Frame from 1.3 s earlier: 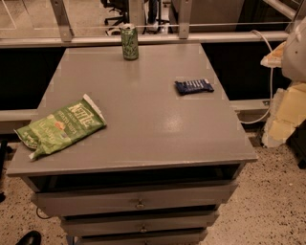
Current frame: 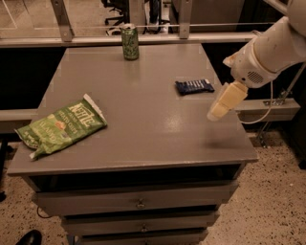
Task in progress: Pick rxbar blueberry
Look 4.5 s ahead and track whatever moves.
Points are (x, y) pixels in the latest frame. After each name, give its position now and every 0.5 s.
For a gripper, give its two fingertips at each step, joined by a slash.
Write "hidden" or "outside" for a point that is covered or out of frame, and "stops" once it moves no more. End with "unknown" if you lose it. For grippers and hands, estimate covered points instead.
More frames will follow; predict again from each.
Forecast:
dark blue rxbar: (194, 87) (194, 87) (194, 87) (194, 87) (194, 87) (195, 86) (198, 83) (195, 80) (185, 73) (176, 67)
robot gripper: (211, 118)/(225, 61) (191, 112)/(208, 63) (178, 105)/(198, 64) (170, 99)/(193, 64) (171, 96)/(190, 69) (175, 89)/(185, 76) (181, 78)/(183, 75) (178, 73)/(180, 69) (179, 58)/(179, 55) (181, 45)/(180, 42)

